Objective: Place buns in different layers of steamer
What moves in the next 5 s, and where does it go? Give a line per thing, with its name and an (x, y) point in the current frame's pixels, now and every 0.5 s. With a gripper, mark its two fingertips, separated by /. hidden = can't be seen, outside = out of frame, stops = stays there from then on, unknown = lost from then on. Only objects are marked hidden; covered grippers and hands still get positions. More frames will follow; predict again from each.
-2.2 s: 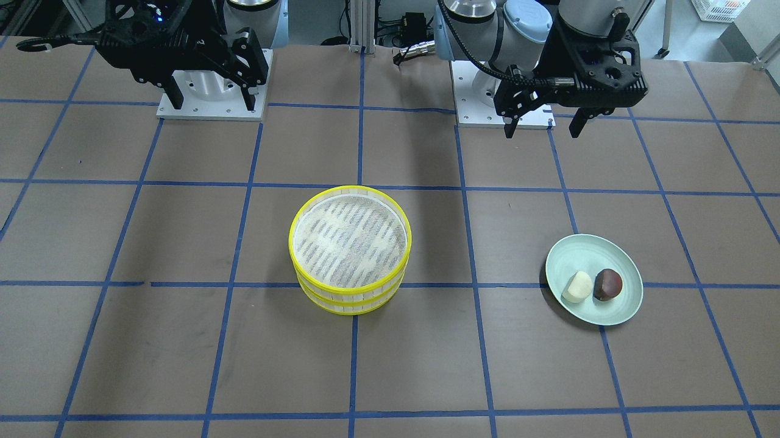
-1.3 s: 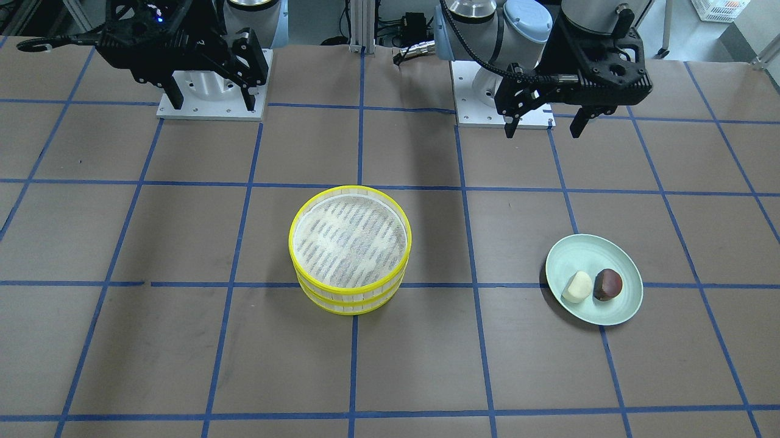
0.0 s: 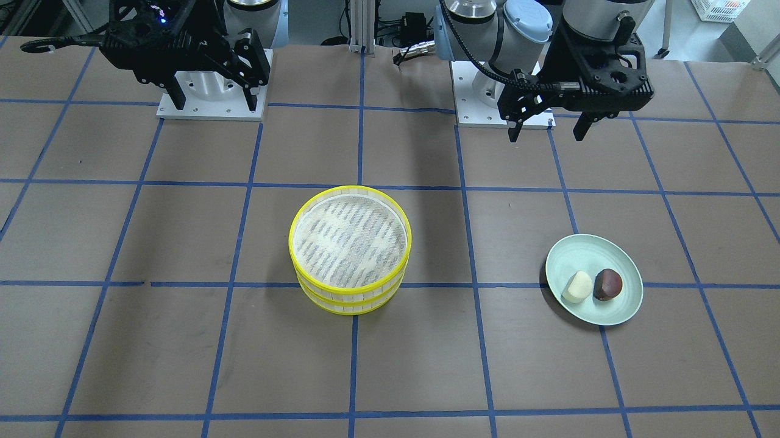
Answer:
yellow-rimmed steamer layer: (350, 245) (350, 245) (350, 245) (350, 245) (350, 245) (350, 245) (350, 245) (350, 245) (348, 245) (331, 237) (272, 202)
robot's left gripper: (572, 140)/(515, 140) (587, 146)/(530, 147) (597, 153)/(539, 151) (619, 172)/(562, 163) (624, 211)/(572, 199) (607, 247)/(560, 232) (601, 276)/(563, 264) (596, 294)/(561, 279) (594, 305)/(560, 288) (593, 310)/(560, 293) (582, 306)/(570, 300)
robot's right gripper: (253, 107)/(185, 103) (251, 108)/(183, 104) (249, 111)/(182, 106) (248, 131)/(183, 125) (271, 199)/(214, 194) (296, 232)/(249, 225) (300, 242)/(261, 237) (289, 245)/(274, 243) (283, 244)/(278, 243) (271, 232)/(266, 231) (193, 185)/(188, 184)

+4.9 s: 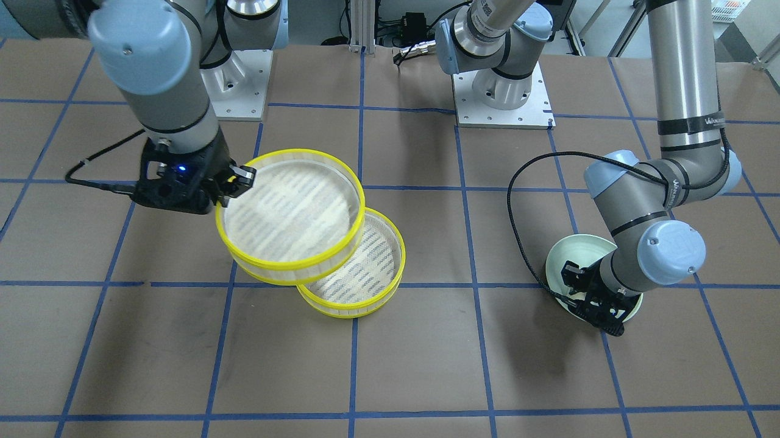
yellow-rimmed steamer layer: (291, 215) (202, 150) (183, 135) (173, 127) (172, 126) (173, 125) (208, 154) (258, 196) (309, 237) (331, 244) (350, 246)
white bun: (576, 287) hidden hidden (466, 279) (422, 274) (374, 269) hidden hidden hidden hidden hidden
robot's left gripper: (584, 308)/(566, 298) (591, 301)/(586, 299) (573, 292)/(568, 291) (477, 281)/(473, 280) (386, 266)/(383, 265) (358, 260)/(351, 257) (372, 263)/(335, 248) (426, 278)/(377, 264) (508, 293)/(459, 281) (594, 297)/(545, 285) (630, 295)/(585, 279)
robot's right gripper: (218, 202)/(213, 201) (115, 131)/(108, 130) (90, 120)/(83, 120) (89, 118)/(82, 118) (90, 116)/(83, 116) (90, 116)/(83, 115) (89, 117)/(82, 117) (105, 164)/(99, 164) (223, 233)/(217, 232) (270, 254)/(265, 254) (283, 250)/(278, 250)

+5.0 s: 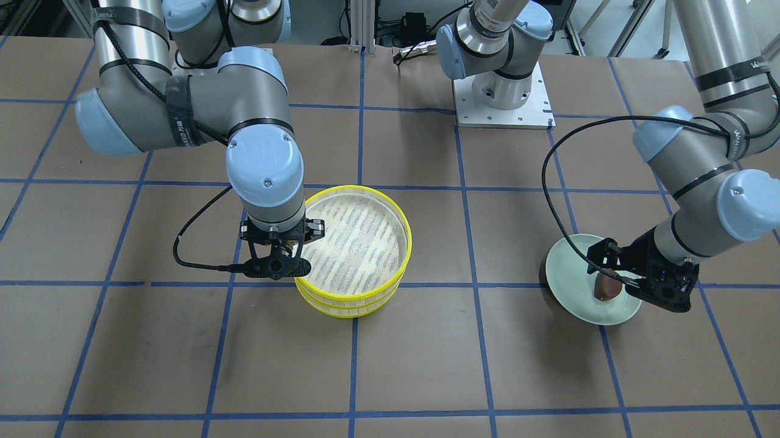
brown bun: (608, 285) (608, 285) (608, 286) (608, 287) (618, 290) (565, 280) (497, 266) (429, 253) (402, 249) (375, 244) (352, 247)
robot's left gripper: (630, 295)/(585, 278) (628, 295)/(587, 278) (622, 304)/(583, 288) (609, 300)/(593, 293) (616, 298)/(608, 295) (589, 295)/(584, 294) (512, 280)/(506, 279) (428, 255)/(422, 254) (367, 232)/(361, 230) (374, 229)/(337, 218) (384, 223)/(334, 208)
robot's right gripper: (283, 250)/(278, 250) (281, 249)/(276, 248) (280, 246)/(275, 246) (287, 245)/(269, 244) (301, 240)/(249, 239) (289, 185)/(226, 183) (263, 136)/(194, 133) (256, 117)/(189, 115) (246, 115)/(180, 113) stops

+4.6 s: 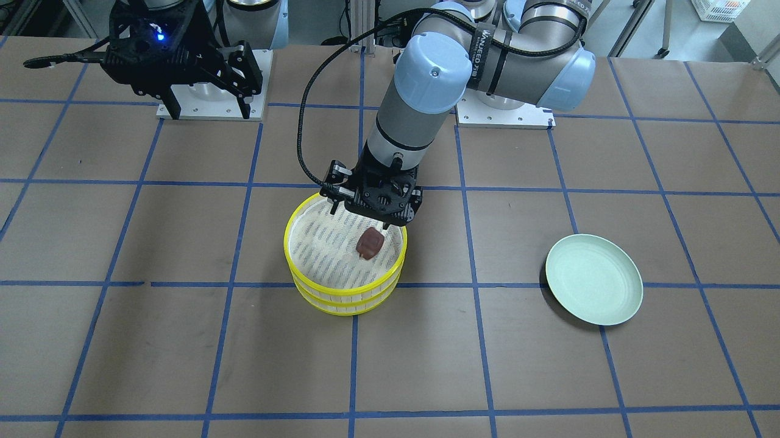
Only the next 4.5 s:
brown bun: (369, 243) (347, 248) (326, 253) (314, 255) stops
robot's left gripper: (379, 228)/(334, 214) (392, 222)/(342, 208) (483, 218)/(430, 211) (590, 179)/(533, 179) (615, 148)/(557, 151) (598, 145)/(541, 147) (580, 147)/(524, 149) (575, 152)/(519, 154) stops

